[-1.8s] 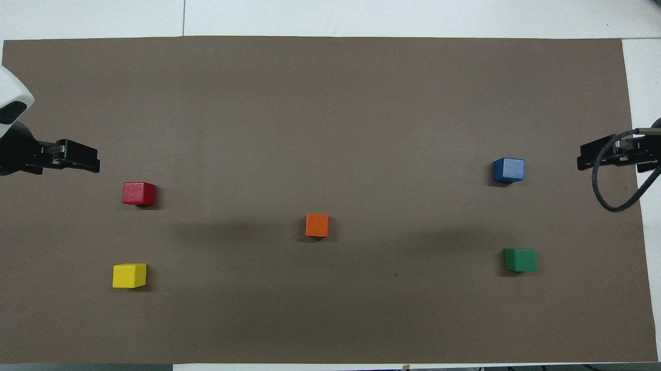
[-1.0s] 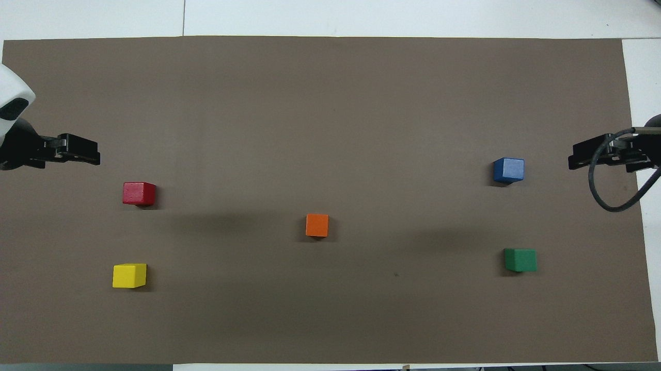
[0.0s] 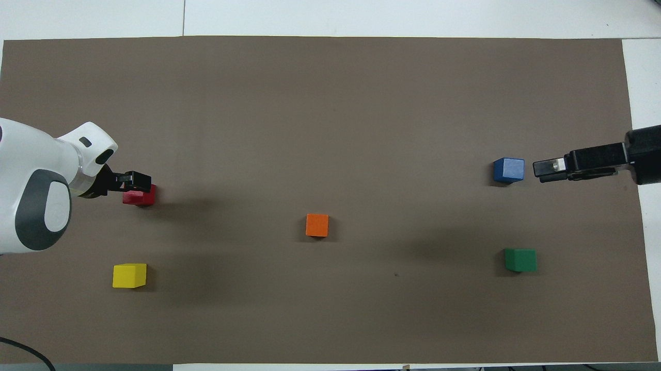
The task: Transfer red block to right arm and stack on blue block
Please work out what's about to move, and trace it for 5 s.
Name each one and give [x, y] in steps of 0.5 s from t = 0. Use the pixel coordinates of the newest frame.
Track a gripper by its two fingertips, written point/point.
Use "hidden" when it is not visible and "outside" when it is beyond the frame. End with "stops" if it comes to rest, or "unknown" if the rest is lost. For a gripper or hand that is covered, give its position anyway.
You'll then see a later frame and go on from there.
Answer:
red block: [139, 194] [139, 194] [139, 194] [139, 194] [136, 197] [160, 203] [220, 206] [272, 194] [314, 192] [335, 200] [344, 208]
robot's left gripper: [145, 187]/[105, 189] [146, 189]/[108, 192] [152, 191]/[115, 194] [155, 192]/[120, 194] [151, 195]/[130, 199] [165, 188]/[146, 205] [243, 201]/[230, 229] [278, 178]/[277, 211] [320, 177]/[328, 209] [339, 182]/[347, 214] [349, 191]/[357, 222]
robot's right gripper: [537, 176]/[532, 170] [487, 182]/[511, 172] [433, 182]/[475, 169] [400, 181]/[438, 176] [385, 183]/[420, 179] [372, 191]/[405, 182] [352, 198]/[385, 188] [339, 200]/[371, 189] [336, 201]/[366, 189] [334, 200]/[365, 189] [329, 201]/[360, 189]

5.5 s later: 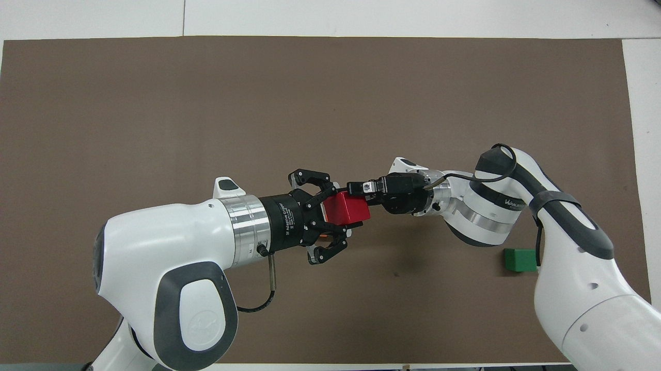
red block: [346, 208] [346, 207] [345, 204] [343, 196] [366, 185] [442, 176] [535, 182] [618, 193] [615, 179] [573, 155] [551, 150]
robot's left gripper: [351, 191]/[359, 221] [351, 189]/[359, 219] [325, 169]/[341, 219] [267, 153]/[277, 204] [208, 168]/[200, 216] [164, 193]/[128, 215] [99, 193]/[50, 198] [68, 187]/[10, 189] [72, 184]/[17, 187] [80, 180]/[26, 182] [97, 179]/[43, 178]
robot's right gripper: [324, 198]/[350, 188] [325, 194]/[342, 188] [323, 191]/[340, 184] [322, 185]/[338, 178] [336, 172]/[345, 162] [423, 162]/[424, 153] [521, 164]/[509, 159] [628, 178]/[599, 177] [619, 163]/[586, 166] [580, 138]/[550, 140] [558, 131]/[532, 133]

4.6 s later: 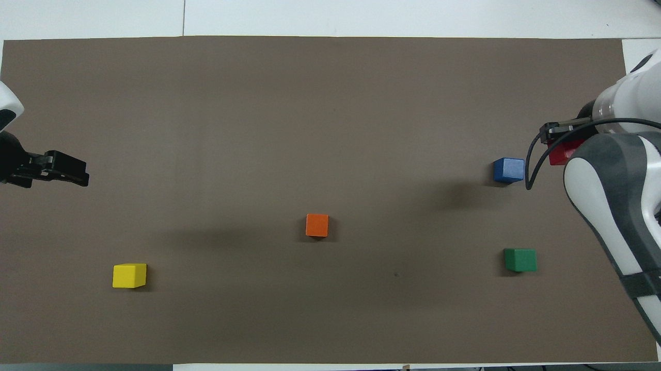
red block: [568, 151] [549, 150] [535, 156] [525, 161] [520, 162] stops
robot's left gripper: [82, 179]/[28, 181] [96, 178]/[42, 178] [89, 177]/[35, 178] [89, 177]/[34, 178] [90, 165]/[35, 165] stops
robot's right gripper: [576, 135]/[547, 138] [556, 131]/[530, 133] [543, 145]/[518, 145] [532, 148]/[509, 148] [527, 150]/[504, 149] [527, 153]/[504, 153] [527, 154]/[504, 153] [527, 154]/[503, 153] [529, 154]/[501, 153] [537, 152]/[499, 150] [548, 149]/[506, 146]

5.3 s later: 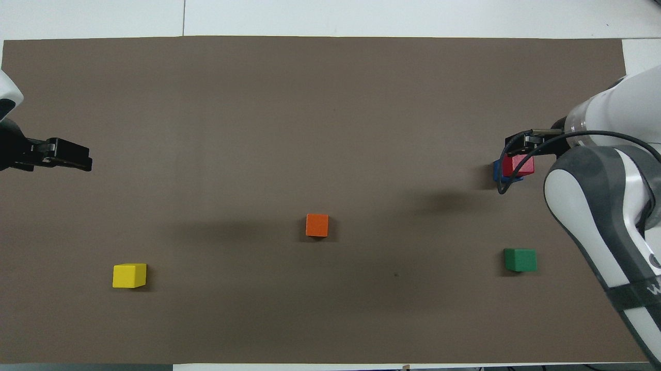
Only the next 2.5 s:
robot's right gripper: [557, 155]/[512, 151] [610, 177]/[555, 176] [621, 165]/[565, 165] stops

